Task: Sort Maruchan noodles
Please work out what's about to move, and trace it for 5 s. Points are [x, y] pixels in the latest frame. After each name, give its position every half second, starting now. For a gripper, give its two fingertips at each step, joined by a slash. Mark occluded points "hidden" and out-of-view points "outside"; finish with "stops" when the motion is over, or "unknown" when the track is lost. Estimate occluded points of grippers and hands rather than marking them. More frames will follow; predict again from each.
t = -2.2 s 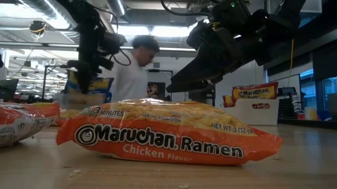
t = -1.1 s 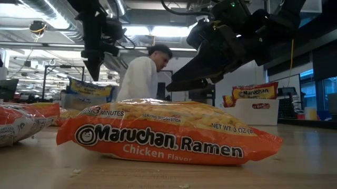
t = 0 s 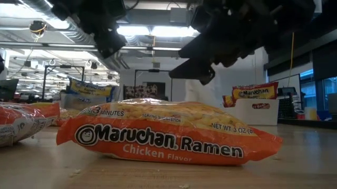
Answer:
orange Maruchan ramen packet: [167, 133] [167, 133] [167, 133] [174, 132] [176, 131] [171, 130] [172, 122] [174, 112] [175, 93] [166, 38] [152, 23]
robot's left gripper: [124, 43]/[118, 28] [102, 43]/[88, 18] [109, 61]/[87, 29] [122, 117]/[103, 97] [114, 130]/[95, 122] [115, 131]/[97, 124] [117, 129]/[98, 122] [127, 116]/[110, 106] [112, 48]/[91, 16] [131, 27]/outside [128, 21]/outside
robot's right gripper: [179, 56]/[171, 75] [200, 33]/[189, 61] [232, 45]/[236, 91] [221, 111]/[238, 144] [201, 104]/[217, 135] [183, 118]/[202, 148] [160, 81]/[175, 118] [160, 80]/[172, 111] [164, 74]/[168, 88] [158, 20]/[160, 35] [138, 1]/[141, 14]

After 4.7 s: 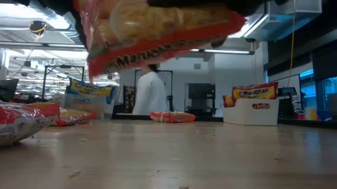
orange Maruchan ramen packet: [158, 29] [149, 19] [143, 22] [146, 42] [146, 57] [144, 57] [148, 57] [175, 53] [276, 16] [323, 9] [333, 50]
robot's left gripper: [128, 26]/outside [127, 16]/outside [122, 12]/outside [130, 34]/[121, 22] [133, 52]/[127, 43] [130, 49]/[123, 39] [133, 49]/[126, 37] [121, 6]/outside outside outside outside
robot's right gripper: [148, 9]/[150, 22] outside/[138, 8] outside/[159, 23] outside outside/[143, 19] [128, 20]/[137, 47] [135, 34]/[137, 39] [165, 27]/[165, 29] outside outside outside

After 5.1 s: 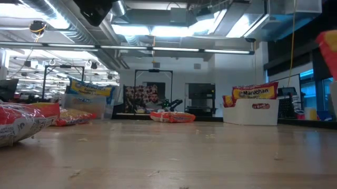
orange Maruchan ramen packet: [333, 60] [331, 84] [331, 87] [332, 91] stops
orange Maruchan ramen packet: [16, 122] [16, 122] [16, 122] [16, 122] [16, 122] [16, 122] [16, 122] [16, 122] [22, 122] [29, 122] [30, 120]
white plastic bin: [335, 105] [331, 110] [329, 110] stops
robot's left gripper: outside outside outside outside outside [99, 17]/outside outside outside outside outside outside
robot's right gripper: outside outside outside outside outside outside outside/[166, 38] [121, 32]/[136, 70] [104, 71]/[125, 107] [68, 88]/[94, 122] [83, 80]/[106, 115]

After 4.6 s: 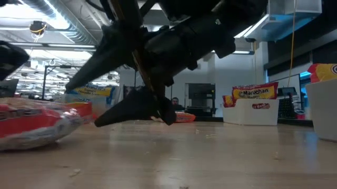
orange Maruchan ramen packet: [31, 122] [30, 120] [29, 118] [36, 120] [49, 125] [55, 124] [55, 123] [55, 123] [64, 108] [125, 48] [234, 8]
robot's right gripper: [69, 90]/[96, 122] [89, 73]/[109, 110] [84, 85]/[101, 108] [58, 106]/[84, 133] [63, 96]/[87, 128] [46, 98]/[74, 137] [42, 101]/[72, 138] [40, 109]/[61, 133] [47, 94]/[57, 108] [122, 42]/[125, 52] outside

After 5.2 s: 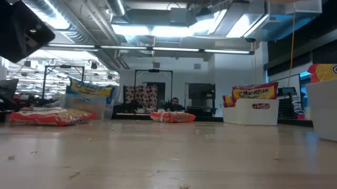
orange Maruchan ramen packet: [284, 1] [334, 33] hidden hidden hidden hidden hidden hidden hidden hidden hidden
orange Maruchan ramen packet: [53, 117] [53, 117] [53, 117] [53, 117] [53, 117] [53, 117] [53, 117] [53, 117] [53, 117] [67, 119] [77, 120]
robot's left gripper: [11, 53]/outside [44, 64]/[6, 37] [58, 68]/[29, 44] [78, 72]/[59, 53] [75, 72]/[54, 52] [72, 72]/[49, 51] [97, 68]/[82, 50] [67, 77]/[72, 75] [62, 108]/[73, 108] [84, 111]/[86, 106] [92, 105]/[94, 98]
robot's right gripper: outside outside outside outside outside outside outside/[298, 18] [180, 39]/[187, 63] [178, 42]/[186, 64] [185, 45]/[191, 67] [185, 44]/[190, 66]

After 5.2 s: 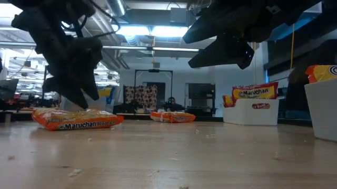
orange Maruchan ramen packet: [77, 120] [83, 120] [81, 124] [79, 125] [77, 126] [75, 126] [72, 124] [69, 122] [74, 116] [112, 95] [143, 78]
robot's left gripper: [88, 107]/[98, 99] [92, 120]/[96, 110] [104, 103]/[96, 85] [69, 105]/[50, 95] [67, 132]/[42, 133] [63, 131]/[34, 133] [64, 130]/[37, 133] [63, 127]/[37, 128] [59, 103]/[32, 96] [58, 68]/[34, 48] [64, 65]/[44, 45]
robot's right gripper: [184, 44]/[190, 66] [186, 48]/[192, 69] [183, 42]/[189, 65] [151, 47]/[161, 70] [112, 77]/[124, 96] [104, 110]/[119, 132] [92, 109]/[108, 139] [95, 124]/[102, 134] [93, 121]/[95, 124] [119, 104]/[120, 104] [165, 51]/[165, 51]

